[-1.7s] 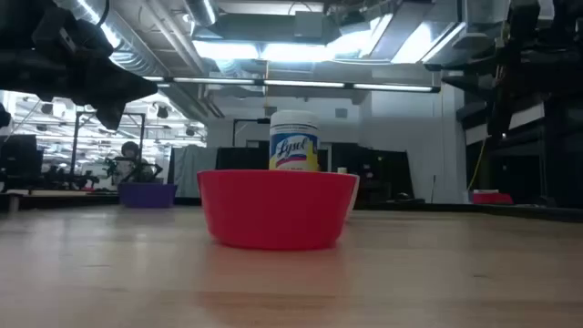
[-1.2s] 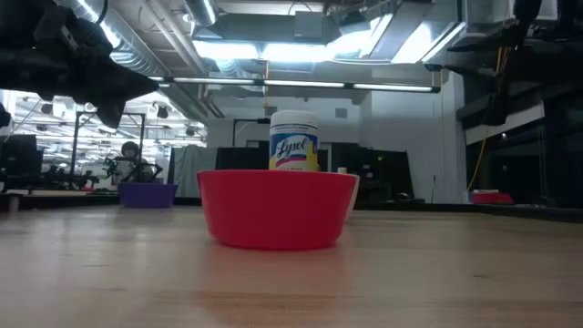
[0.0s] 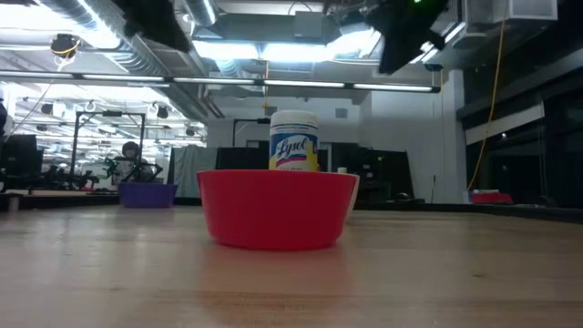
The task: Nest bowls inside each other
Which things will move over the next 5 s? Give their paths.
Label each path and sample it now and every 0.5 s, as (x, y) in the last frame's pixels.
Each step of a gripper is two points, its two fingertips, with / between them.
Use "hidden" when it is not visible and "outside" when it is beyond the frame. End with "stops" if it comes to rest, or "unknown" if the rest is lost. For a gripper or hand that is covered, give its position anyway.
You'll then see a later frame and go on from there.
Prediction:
red bowl: (276, 209) (276, 209) (276, 209) (276, 209) (276, 209) (276, 209) (275, 209) (263, 211) (254, 213) stops
teal bowl: hidden hidden hidden hidden hidden hidden hidden hidden (259, 106) (258, 70) hidden
robot's left gripper: (191, 56)/(193, 55) (199, 93)/(203, 93) (199, 107)/(203, 107) (199, 108)/(203, 107) (200, 108)/(204, 107) (200, 108)/(204, 107) (200, 108)/(204, 107) (200, 108)/(204, 107) (200, 108)/(204, 107) (193, 112)/(198, 112) (199, 110)/(204, 108)
robot's right gripper: (377, 71)/(384, 72) (333, 106)/(344, 111) (315, 131)/(329, 140) (323, 166)/(338, 173) (318, 177)/(334, 185) (319, 182)/(335, 189) (329, 195)/(334, 197) (313, 180)/(314, 180) (252, 71)/(252, 71) (273, 43)/(273, 43) outside

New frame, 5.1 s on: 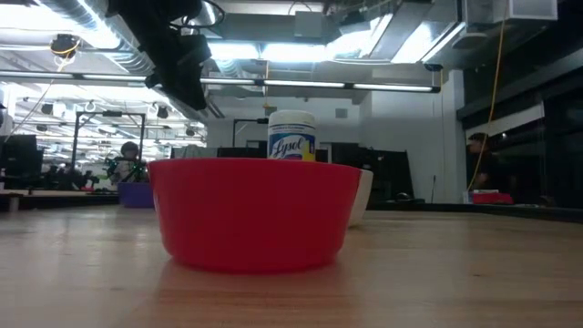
teal bowl: hidden hidden hidden hidden hidden hidden (337, 0) (330, 30) (321, 85) (312, 143) hidden
robot's left gripper: (200, 110)/(205, 108) (201, 109)/(206, 107) (202, 109)/(207, 107) (202, 109)/(207, 107) (202, 109)/(207, 107) (202, 109)/(207, 107) (202, 109)/(207, 107) (207, 107)/(212, 104) (217, 113)/(222, 110) (235, 125)/(239, 122) (234, 118)/(239, 115)
robot's right gripper: outside outside outside outside outside outside outside (341, 55)/(341, 55) (324, 114)/(324, 114) (329, 170)/(329, 170) (332, 183)/(332, 183)

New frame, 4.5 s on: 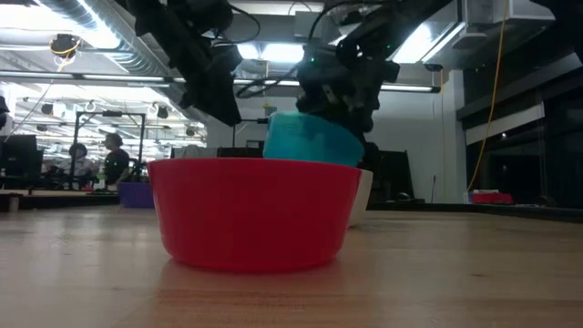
robot's left gripper: (235, 125)/(239, 122) (234, 118)/(239, 115) (234, 118)/(238, 115) (237, 104)/(241, 101) (189, 68)/(194, 66) (184, 63)/(189, 59) (188, 66)/(192, 63) (190, 71)/(195, 68) stops
robot's right gripper: (329, 170)/(329, 170) (332, 183)/(332, 183) (306, 154)/(315, 167) (293, 94)/(299, 106) (386, 96)/(386, 109) (531, 68)/(521, 87) outside outside outside outside outside

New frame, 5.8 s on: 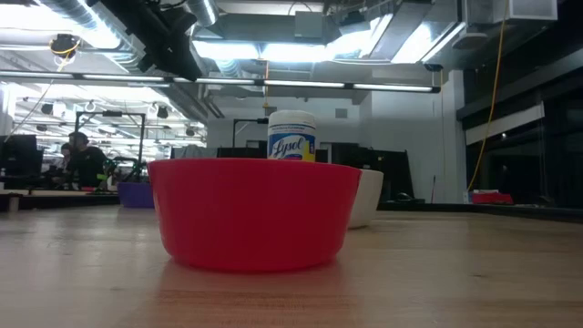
green bowl: hidden hidden hidden hidden hidden hidden hidden hidden hidden (266, 24) (280, 59)
robot's left gripper: (197, 80)/(201, 77) (208, 64)/(212, 60) (209, 61)/(214, 57) (210, 72)/(214, 68) (214, 80)/(218, 76) (222, 72)/(227, 68) (229, 66)/(232, 61) (234, 59)/(238, 55) stops
robot's right gripper: outside outside outside outside outside (471, 125)/(471, 125) outside outside outside (286, 45)/(286, 45) (312, 80)/(312, 81)

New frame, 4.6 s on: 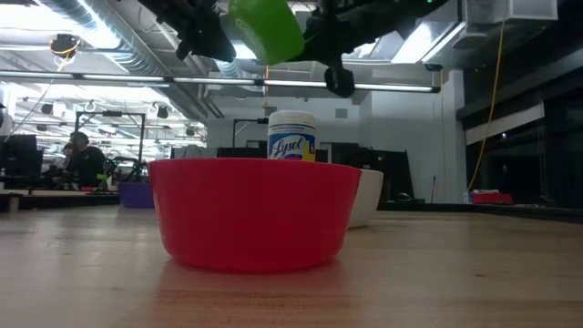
green bowl: (266, 24) (284, 68) (302, 112) (316, 148) (316, 155) hidden hidden hidden hidden hidden hidden
robot's left gripper: (233, 60)/(236, 56) (233, 60)/(236, 56) (233, 61)/(236, 56) (233, 61)/(236, 56) (233, 61)/(236, 56) (233, 61)/(236, 56) (228, 67)/(231, 62) (186, 112)/(187, 108) (167, 158)/(171, 156) (156, 159)/(162, 158) (151, 179)/(157, 177)
robot's right gripper: (282, 53)/(282, 53) (319, 88)/(319, 89) (336, 143)/(336, 143) (336, 158)/(336, 158) (336, 164)/(336, 165) (322, 150)/(335, 166) (272, 58)/(283, 82) outside outside outside outside

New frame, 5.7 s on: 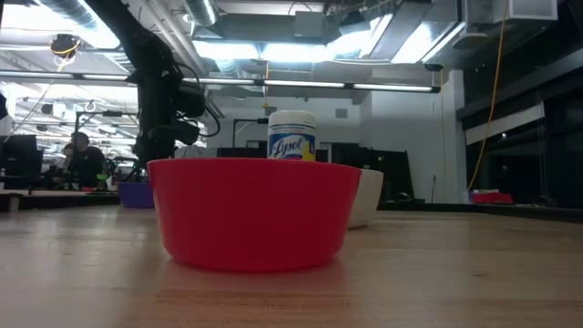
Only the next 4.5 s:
purple bowl: (148, 195) (156, 182) (164, 169) hidden hidden hidden hidden (285, 0) (273, 87) (273, 125)
robot's left gripper: (158, 185)/(161, 184) (149, 191)/(149, 191) (171, 150)/(171, 150) (213, 70)/(213, 70) outside outside outside outside (263, 46)/(263, 46) (265, 96)/(265, 96)

